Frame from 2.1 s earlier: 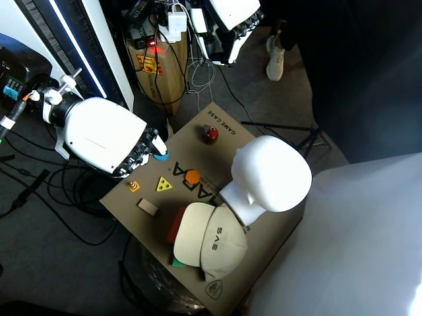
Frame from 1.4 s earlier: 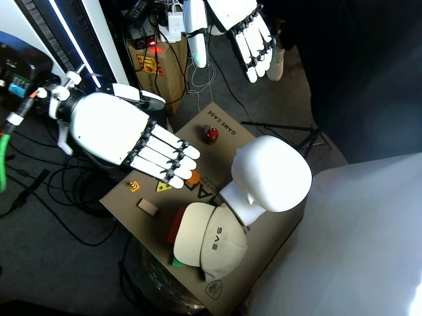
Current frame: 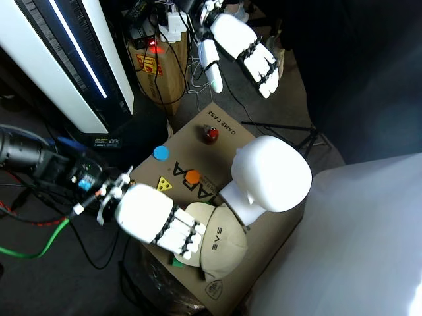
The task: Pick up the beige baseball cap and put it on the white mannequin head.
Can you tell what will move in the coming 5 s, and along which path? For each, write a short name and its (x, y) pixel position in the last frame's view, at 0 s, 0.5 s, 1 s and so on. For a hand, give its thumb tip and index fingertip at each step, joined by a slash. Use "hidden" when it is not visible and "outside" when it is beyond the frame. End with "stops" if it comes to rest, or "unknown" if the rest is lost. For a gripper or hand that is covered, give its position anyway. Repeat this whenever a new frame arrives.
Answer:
beige baseball cap: (211, 240) (211, 240) (211, 240) (211, 240) (211, 240) (211, 240) (211, 240) (211, 240) (212, 240) (215, 249) (219, 264)
left robot hand: (183, 217)/(205, 228) (183, 227)/(202, 241) (189, 229)/(208, 239) (197, 230)/(216, 238) (201, 230)/(218, 237) (204, 229)/(221, 237) (205, 229)/(222, 237) (205, 230)/(222, 237) (205, 231)/(218, 238) (214, 238)/(227, 247) (227, 249)/(246, 260)
right robot hand: (218, 92)/(266, 97) (222, 102)/(267, 109) (225, 110)/(268, 116) (228, 114)/(272, 119) (232, 119)/(276, 124) (235, 124)/(278, 128) (236, 125)/(277, 130) (234, 125)/(276, 130) stops

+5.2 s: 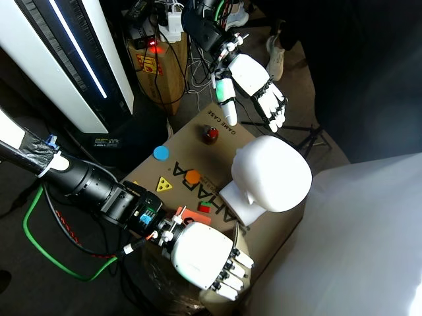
beige baseball cap: (221, 270) (256, 269) (291, 269) (314, 232) (307, 197) (290, 176) (282, 170) (275, 165) (270, 162) (267, 160) (266, 160)
left robot hand: (232, 253)/(253, 265) (273, 241)/(300, 250) (315, 230)/(347, 235) (331, 185)/(364, 179) (311, 148)/(333, 136) (276, 128)/(291, 115) (263, 126)/(277, 115) (254, 125)/(266, 115) (246, 124)/(257, 116) (241, 124)/(251, 117) (237, 124)/(249, 119)
right robot hand: (233, 125)/(274, 132) (235, 121)/(276, 128) (237, 118)/(278, 124) (233, 111)/(277, 116) (230, 107)/(277, 110) (225, 101)/(273, 107) (220, 99)/(268, 105) (219, 100)/(267, 106) (220, 101)/(269, 108) (221, 103)/(270, 110) (222, 105)/(269, 111)

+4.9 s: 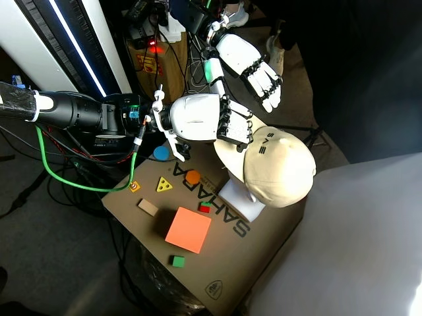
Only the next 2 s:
beige baseball cap: (267, 160) (265, 160) (262, 160) (259, 160) (256, 160)
left robot hand: (241, 124)/(252, 117) (228, 126)/(241, 124) (206, 131)/(225, 140) (183, 136)/(209, 157) (167, 139)/(197, 169)
right robot hand: (222, 105)/(269, 111) (222, 106)/(268, 112) (227, 108)/(274, 113) (232, 111)/(280, 115) (235, 113)/(285, 116)

